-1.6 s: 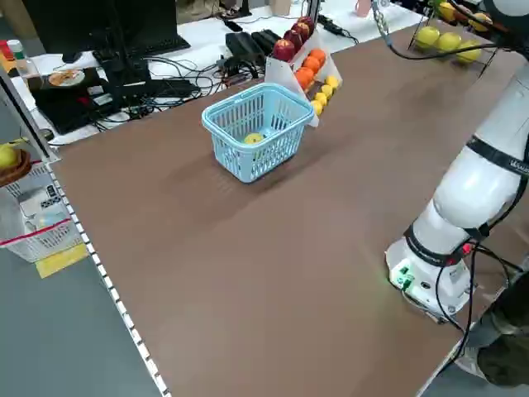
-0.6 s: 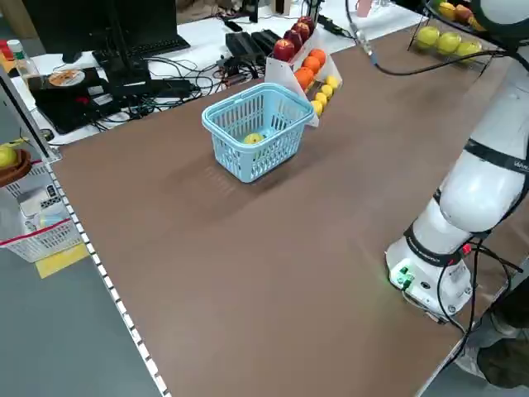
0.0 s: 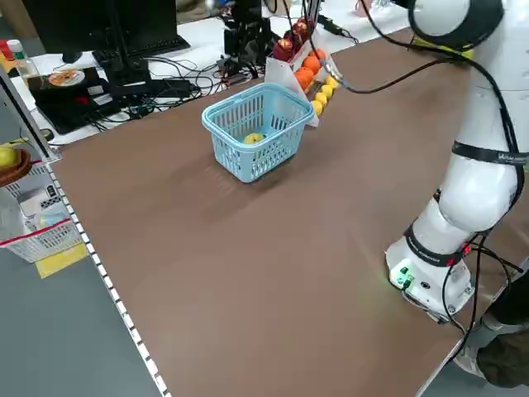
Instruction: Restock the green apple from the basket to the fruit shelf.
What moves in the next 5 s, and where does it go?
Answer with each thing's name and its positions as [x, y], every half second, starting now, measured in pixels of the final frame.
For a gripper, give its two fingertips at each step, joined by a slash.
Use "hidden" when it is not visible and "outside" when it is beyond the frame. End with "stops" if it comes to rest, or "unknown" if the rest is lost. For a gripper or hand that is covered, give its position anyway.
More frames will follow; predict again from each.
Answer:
green apple: [254, 143] [254, 143] [254, 143] [254, 143] [254, 143] [254, 143] [254, 143] [254, 143] [254, 143] [251, 136] [252, 123]
black robot gripper: [232, 68]/[260, 61] [238, 91]/[263, 83] [244, 114]/[266, 104] [246, 130]/[267, 119] [247, 139]/[267, 128] [248, 146]/[268, 134] [248, 148]/[267, 137] [247, 148]/[266, 138] [246, 149]/[264, 139] [243, 142]/[262, 131] [244, 129]/[263, 118]

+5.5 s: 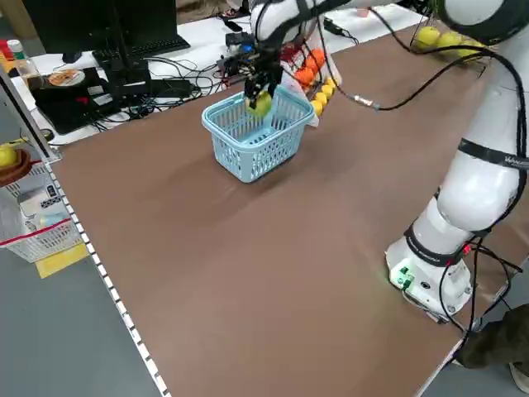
green apple: [259, 103] [273, 72] [300, 42] [344, 16] [381, 7] [403, 4] hidden hidden hidden hidden hidden
black robot gripper: [252, 108]/[270, 98] [269, 76]/[283, 66] [296, 47]/[308, 37] [339, 21]/[350, 12] [379, 14]/[386, 4] [407, 15]/[412, 3] [420, 19]/[427, 8] [431, 23]/[439, 13] [436, 29]/[445, 19] [437, 32]/[447, 22] [430, 30]/[442, 17]

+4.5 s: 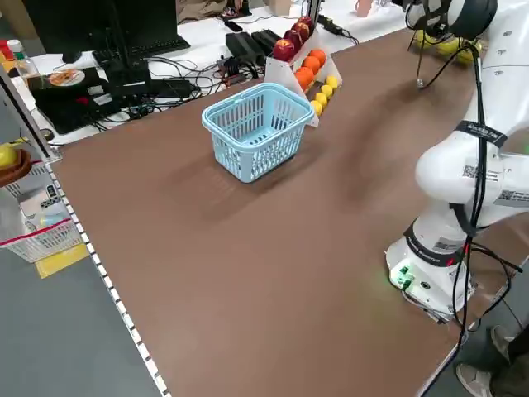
black robot gripper: [437, 32]/[447, 22] [430, 30]/[442, 17] [423, 27]/[437, 12] [408, 26]/[424, 10] [363, 33]/[377, 19] [322, 36]/[335, 26] [294, 28]/[315, 23] [291, 18]/[313, 15] [293, 8]/[317, 5] outside outside

